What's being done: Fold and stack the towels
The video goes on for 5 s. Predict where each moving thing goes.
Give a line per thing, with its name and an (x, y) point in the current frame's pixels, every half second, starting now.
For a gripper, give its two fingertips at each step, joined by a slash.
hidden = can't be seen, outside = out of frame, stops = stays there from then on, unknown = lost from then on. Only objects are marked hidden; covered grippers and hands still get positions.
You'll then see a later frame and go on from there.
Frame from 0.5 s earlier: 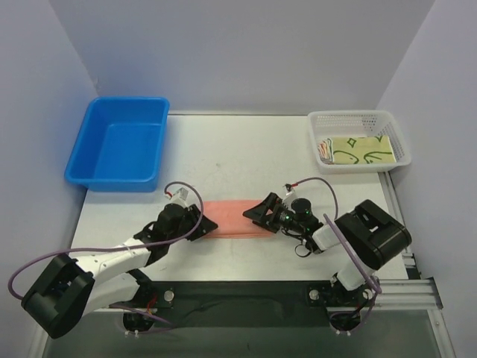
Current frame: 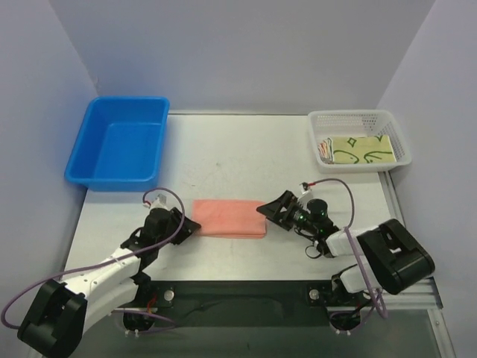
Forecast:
folded pink towel: (229, 219) (229, 219) (228, 219) (228, 219) (226, 218) (226, 217) (227, 216) (227, 216) (237, 208) (284, 165) (323, 153)
robot's left gripper: (193, 230)/(200, 225) (222, 206)/(244, 212) (253, 221)/(265, 236) (255, 230)/(263, 243) (256, 235)/(256, 235) (253, 225)/(253, 225) (253, 226)/(253, 226) (254, 226)/(254, 227) (235, 197)/(257, 212) (170, 187)/(196, 190) (171, 193)/(197, 197)
robot's right gripper: (261, 211)/(269, 217) (289, 191)/(311, 196) (310, 211)/(333, 220) (311, 214)/(334, 223) (296, 215)/(315, 225) (270, 211)/(280, 226) (251, 207)/(259, 224) (246, 214)/(251, 222) (259, 208)/(260, 208) (297, 151)/(298, 151) (347, 140)/(348, 140)

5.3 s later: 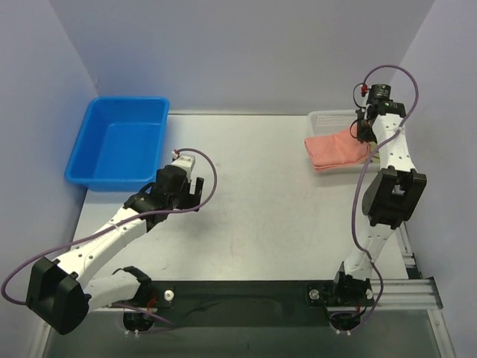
folded pink towel: (338, 148) (344, 147) (349, 145) (354, 146) (358, 147) stops
robot's left gripper: (172, 193)/(197, 198) (172, 195)/(197, 200) (172, 195)/(197, 200) (172, 196)/(197, 201) (172, 196)/(197, 201) (172, 196)/(197, 201) (172, 196)/(197, 201) (170, 193)/(196, 198) (139, 181)/(169, 180) (109, 207)/(139, 200) (109, 212)/(138, 204)
robot's right gripper: (363, 139)/(363, 139) (370, 133)/(371, 133) (376, 133)/(377, 133) (378, 137)/(379, 137) (380, 140)/(382, 140) (370, 137)/(390, 139) (339, 144)/(342, 145) (327, 146)/(337, 149) (358, 143)/(389, 154) (360, 201)/(390, 212) (353, 207)/(382, 216)

